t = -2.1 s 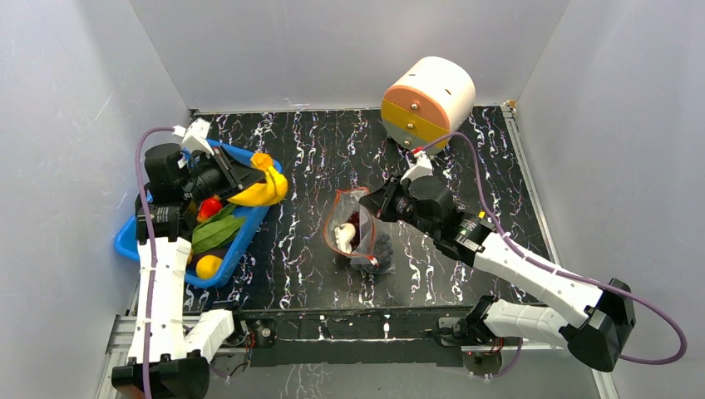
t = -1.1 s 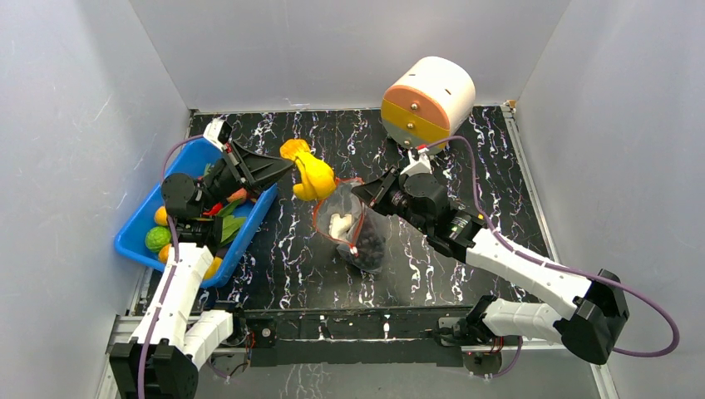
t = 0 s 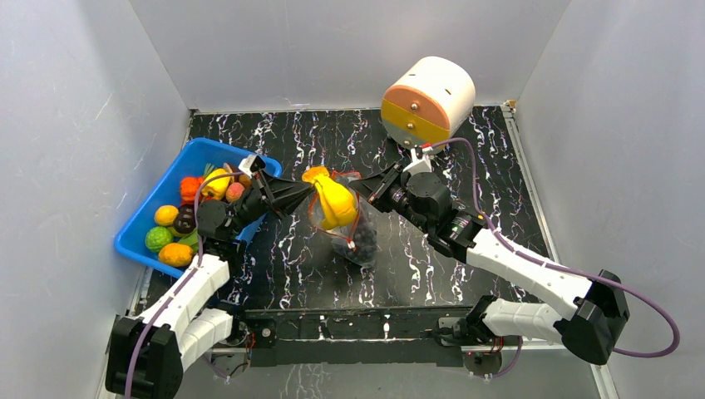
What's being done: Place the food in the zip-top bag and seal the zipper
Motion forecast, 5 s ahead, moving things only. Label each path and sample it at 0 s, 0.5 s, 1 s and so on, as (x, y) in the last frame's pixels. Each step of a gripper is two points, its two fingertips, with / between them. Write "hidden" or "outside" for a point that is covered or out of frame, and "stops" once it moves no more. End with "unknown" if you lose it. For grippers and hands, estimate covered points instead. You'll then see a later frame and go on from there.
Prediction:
yellow banana bunch: (333, 199) (327, 203) (322, 207) (323, 210) (327, 213) (329, 212) (330, 214) (330, 216) (332, 222) (341, 216) (346, 214)
clear zip-top bag with orange zipper: (345, 218) (337, 219) (328, 220) (329, 219) (333, 216) (334, 214) (336, 218) (337, 218) (335, 224) (330, 216) (340, 209)
white garlic bulb: hidden hidden hidden hidden hidden hidden hidden hidden (320, 211) (335, 187) (335, 194)
dark purple grape bunch: (359, 244) (351, 243) (343, 243) (343, 242) (346, 241) (347, 236) (350, 243) (352, 244) (349, 251) (328, 248) (339, 235)
robot's left gripper: (312, 186)/(311, 185) (318, 196)/(318, 195) (314, 194)/(315, 193) (325, 199)/(326, 199) (327, 207)/(328, 207) (328, 205)/(339, 204) (284, 207)/(304, 203) (288, 205)/(307, 203) (309, 204)/(309, 204) (338, 203)/(338, 203) (335, 211)/(335, 211)
robot's right gripper: (351, 183)/(351, 183) (349, 186)/(349, 186) (332, 190)/(332, 190) (329, 187)/(329, 187) (338, 178)/(338, 178) (332, 186)/(332, 186) (341, 183)/(341, 183) (341, 189)/(341, 189) (343, 192)/(343, 192) (350, 175)/(350, 175) (350, 176)/(350, 176)

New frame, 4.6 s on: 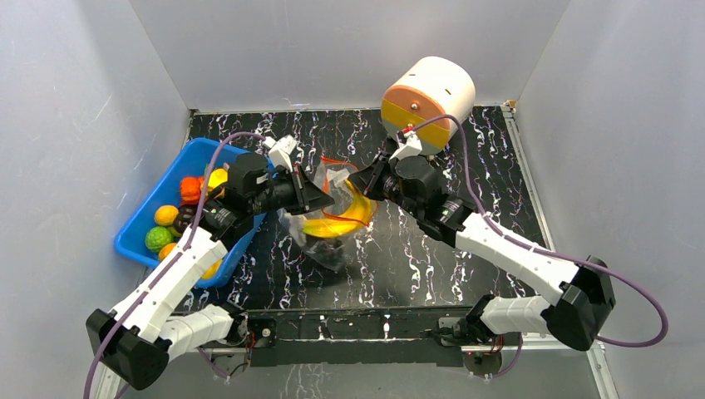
yellow banana bunch: (343, 215) (347, 213) (357, 213) (354, 224) (355, 228) (358, 233) (358, 238) (358, 235) (357, 232) (354, 229) (364, 223)
clear zip-top bag with orange zipper: (329, 215) (342, 208) (355, 206) (352, 215) (355, 215) (360, 221) (362, 230) (360, 225) (358, 221) (354, 217) (363, 210)
white garlic bulb: (337, 183) (334, 196) (337, 203) (345, 205) (350, 203) (352, 210) (352, 218) (350, 214) (348, 209) (343, 206) (353, 198)
dark purple grape bunch: (325, 248) (342, 233) (357, 229) (342, 240) (348, 240) (364, 241) (372, 244) (368, 243) (364, 241) (357, 243) (365, 240)
robot's left gripper: (335, 201)/(335, 201) (339, 212)/(339, 212) (332, 199)/(332, 199) (353, 197)/(353, 197) (350, 191)/(350, 191) (334, 207)/(344, 204) (321, 233)/(334, 229) (314, 236)/(329, 231) (331, 228)/(332, 228) (351, 202)/(351, 202) (357, 203)/(357, 203)
robot's right gripper: (350, 177)/(350, 177) (346, 177)/(346, 177) (376, 174)/(376, 174) (363, 206)/(363, 206) (374, 198)/(374, 198) (369, 199)/(369, 199) (370, 196)/(370, 196) (371, 194)/(371, 194) (369, 193)/(369, 193) (363, 195)/(363, 195) (362, 197)/(362, 197)

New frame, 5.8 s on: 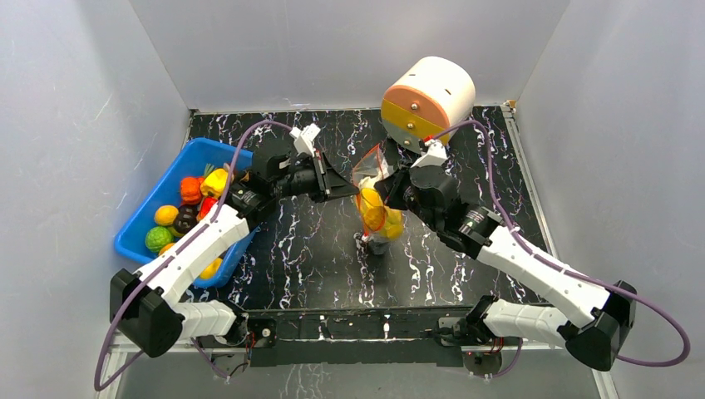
yellow banana bunch: (379, 214) (368, 223) (372, 223) (364, 237) (379, 234) (380, 237) stops
clear zip-top bag with orange zipper: (377, 199) (368, 212) (371, 209) (362, 223) (372, 223) (372, 226) stops
white garlic bulb: (368, 185) (364, 197) (362, 193) (347, 212) (366, 211) (363, 215) stops
dark purple grape bunch: (378, 236) (362, 244) (369, 239) (365, 257) (389, 243) (384, 232) (380, 221) stops
robot's left gripper: (359, 191)/(359, 191) (363, 190)/(363, 190) (362, 198)/(362, 198) (357, 203)/(358, 202) (346, 204)/(356, 201) (305, 187)/(335, 185) (253, 178)/(278, 170) (214, 189)/(234, 178) (204, 203)/(221, 192) (202, 208)/(218, 198) (198, 212)/(219, 200)
robot's right gripper: (377, 184)/(377, 184) (382, 188)/(382, 188) (377, 189)/(377, 189) (377, 193)/(377, 193) (374, 196)/(374, 196) (377, 197)/(377, 197) (380, 197)/(380, 197) (382, 197)/(382, 197) stops

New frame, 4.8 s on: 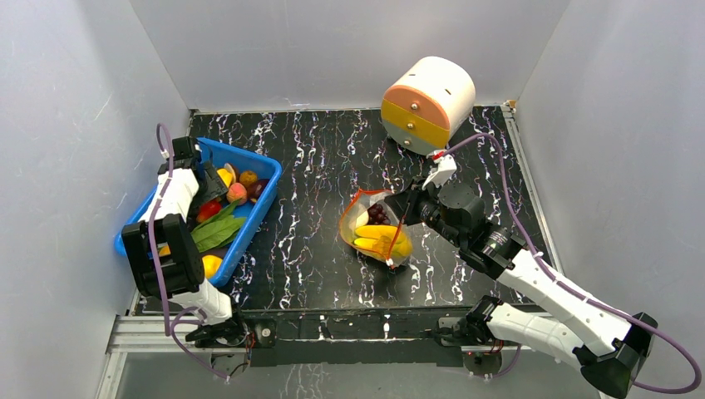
yellow banana bunch: (382, 240) (382, 240) (382, 240) (380, 240) (379, 240) (373, 240) (371, 236) stops
clear zip-top bag with orange zipper: (376, 229) (376, 229) (375, 229) (374, 229) (373, 228) (368, 226) (365, 222) stops
red fruit: (208, 209) (209, 211) (214, 209) (227, 200) (240, 190) (265, 185) (294, 184) (318, 190) (342, 200) (349, 210) (352, 222)
white garlic bulb: (361, 220) (361, 220) (361, 220) (360, 220) (359, 219) (354, 217) (352, 213) (350, 211) (347, 212) hidden hidden
robot's left gripper: (198, 212)/(219, 200) (199, 217)/(217, 206) (201, 216)/(218, 206) (202, 201)/(219, 190) (234, 191)/(247, 181) (264, 186)/(276, 179) (293, 187)/(304, 181) (327, 193)/(335, 188) (344, 203)/(355, 199) (340, 207)/(353, 203) (336, 203)/(353, 199)
robot's right gripper: (387, 197)/(387, 197) (387, 198)/(387, 198) (387, 198)/(387, 198) (386, 198)/(386, 198) (384, 195)/(384, 195) (382, 193)/(382, 193) (379, 189)/(379, 189) stops

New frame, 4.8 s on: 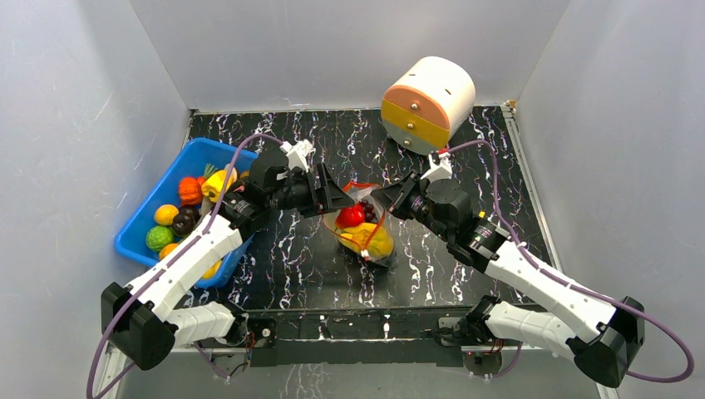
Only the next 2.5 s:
yellow banana bunch: (366, 238) (369, 239) (374, 240) (379, 241) (381, 241) (376, 237)
red fruit: (350, 215) (354, 229) (360, 238) (365, 239) (366, 239) (362, 235)
robot's left gripper: (339, 208)/(354, 204) (333, 197)/(350, 194) (289, 191)/(315, 188) (241, 176)/(262, 168) (209, 191)/(235, 174) (184, 216)/(205, 190)
robot's right gripper: (373, 192)/(373, 192) (375, 193)/(375, 193) (382, 194)/(382, 194) (388, 197)/(388, 197) (388, 195)/(388, 195) (382, 189)/(382, 189)

